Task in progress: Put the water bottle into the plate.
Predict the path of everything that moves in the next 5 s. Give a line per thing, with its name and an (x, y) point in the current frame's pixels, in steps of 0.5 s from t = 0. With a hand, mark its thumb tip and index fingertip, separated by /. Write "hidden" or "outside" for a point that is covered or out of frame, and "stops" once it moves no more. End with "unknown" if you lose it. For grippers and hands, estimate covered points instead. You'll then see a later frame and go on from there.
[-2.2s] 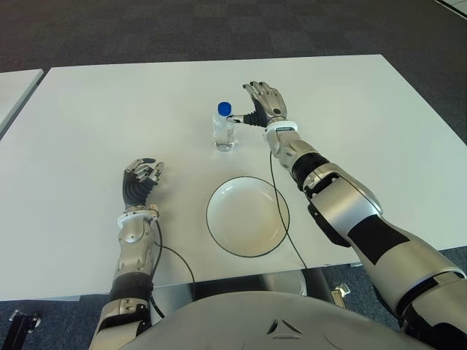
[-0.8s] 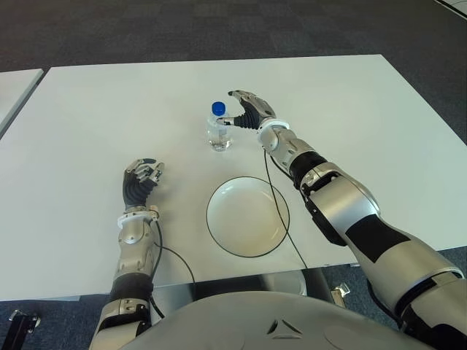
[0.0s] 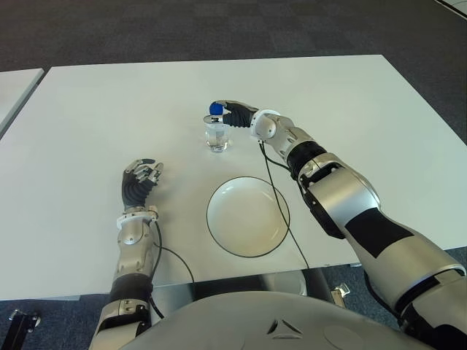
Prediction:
right robot hand: (204, 119)/(215, 103) (205, 122)/(216, 105) (205, 124)/(218, 108) (205, 131)/(219, 113) (201, 141)/(217, 121) (205, 144)/(221, 125) (209, 140)/(224, 125) (214, 140)/(227, 128) (216, 139)/(228, 129) (217, 137)/(228, 128) (220, 130)/(229, 126)

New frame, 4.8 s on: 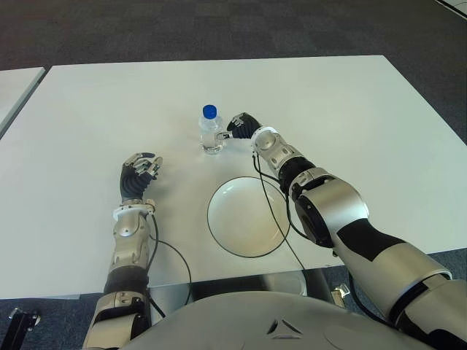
left robot hand: (161, 158)/(154, 155) (161, 158)/(154, 155) (161, 157)/(154, 154) (161, 155)/(154, 152) (161, 155)/(154, 152) (161, 153)/(154, 150) (161, 150)/(155, 147) (162, 151)/(155, 147) (163, 152)/(156, 149) (165, 152)/(158, 149) (168, 151)/(160, 148)
right robot hand: (217, 136)/(229, 127) (224, 120)/(229, 125) (231, 117)/(237, 121) (239, 114)/(244, 117) (244, 112)/(249, 114) (243, 110)/(248, 113) (242, 109)/(247, 110) (235, 109)/(244, 102) (214, 87)/(220, 75) (220, 65)/(236, 49) (225, 42)/(252, 23)

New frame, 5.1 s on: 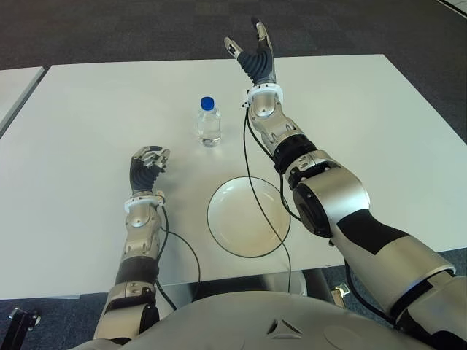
right robot hand: (226, 39)/(254, 20) (226, 32)/(251, 19) (230, 31)/(247, 29) (230, 44)/(246, 46) (229, 57)/(245, 58) (228, 70)/(243, 69) (222, 61)/(241, 43) (188, 100)/(199, 44) (188, 61)/(209, 34) (222, 27)/(231, 29) (231, 26)/(236, 43)

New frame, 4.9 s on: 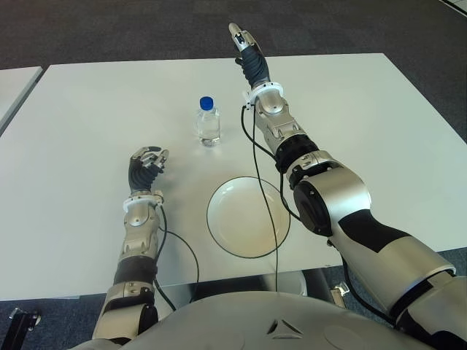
left robot hand: (166, 151)/(160, 149) (166, 151)/(160, 149) (166, 150)/(159, 148) (165, 149)/(158, 147) (164, 153)/(157, 150) (164, 154)/(156, 151) (163, 154)/(156, 152) (163, 153)/(156, 151) (154, 126)/(147, 124) (154, 99)/(144, 95) (169, 82)/(143, 63)
right robot hand: (231, 25)/(237, 41) (226, 36)/(232, 55) (216, 61)/(225, 67) (209, 84)/(220, 78) (211, 101)/(224, 89) (209, 127)/(226, 105) (216, 135)/(228, 114) (218, 136)/(230, 117) (220, 130)/(231, 112) (225, 110)/(239, 91) (230, 84)/(251, 63)

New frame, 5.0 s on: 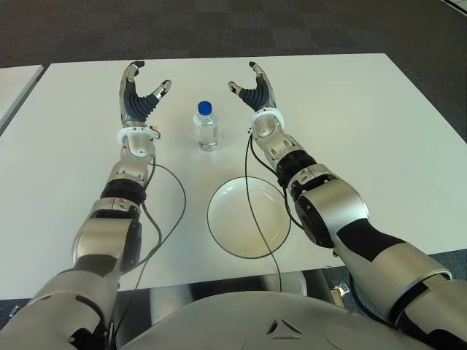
clear water bottle with blue cap: (206, 128) (206, 128) (206, 128) (211, 130) (216, 133) (220, 134) (220, 134) (221, 133) (222, 132) stops
left robot hand: (169, 82)/(143, 63) (182, 84)/(157, 67) (209, 100)/(190, 85) (214, 115)/(198, 100) (219, 130)/(205, 115) (220, 139)/(209, 124) (215, 133)/(204, 118) (220, 126)/(205, 110) (228, 115)/(211, 98) (235, 111)/(218, 93) (243, 117)/(229, 100)
right robot hand: (230, 84)/(251, 63) (239, 92)/(262, 71) (247, 90)/(274, 69) (252, 91)/(280, 71) (257, 91)/(287, 72) (263, 91)/(293, 72) (269, 90)/(301, 71) (273, 91)/(306, 72) (275, 93)/(308, 75) (276, 94)/(310, 76) (279, 91)/(315, 74)

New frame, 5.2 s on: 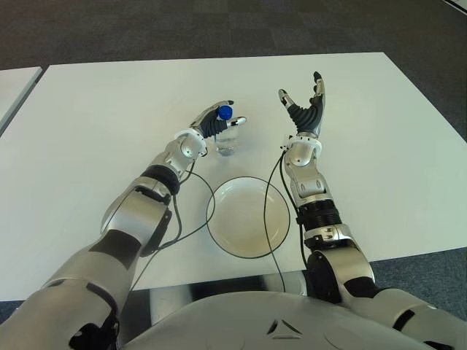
clear water bottle with blue cap: (226, 132) (231, 133) (231, 133) (230, 132) (229, 130) (227, 130) (226, 130) (224, 124) (223, 116) (222, 110) (224, 106)
left robot hand: (246, 120)/(233, 102) (250, 126)/(236, 106) (250, 126)/(236, 106) (249, 126)/(234, 105) (248, 126)/(231, 104) (246, 123)/(228, 103) (245, 121)/(226, 102) (244, 114)/(227, 95) (243, 106)/(229, 88) (243, 99)/(230, 81) (244, 96)/(232, 75)
right robot hand: (281, 90)/(317, 74) (283, 93)/(319, 77) (285, 93)/(321, 76) (291, 92)/(328, 76) (296, 91)/(336, 75) (298, 90)/(339, 74) stops

